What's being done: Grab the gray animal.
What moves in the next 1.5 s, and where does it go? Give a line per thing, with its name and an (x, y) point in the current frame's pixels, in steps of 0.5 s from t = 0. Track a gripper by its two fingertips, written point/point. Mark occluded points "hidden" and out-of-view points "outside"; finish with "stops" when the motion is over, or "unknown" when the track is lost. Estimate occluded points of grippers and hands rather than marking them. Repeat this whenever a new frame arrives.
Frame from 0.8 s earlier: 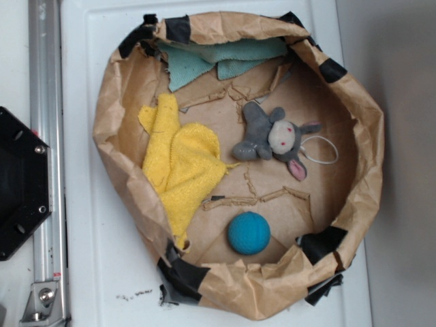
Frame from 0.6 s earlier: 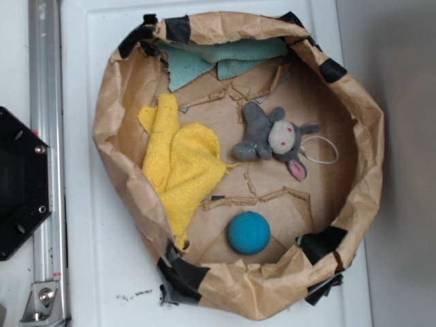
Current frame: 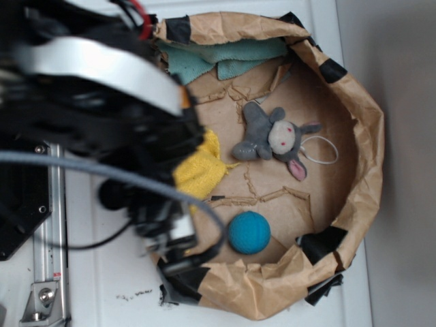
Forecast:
black robot gripper: (172, 170)/(169, 112) (262, 155)/(264, 104) (261, 154)/(265, 112) (259, 153)/(266, 120)

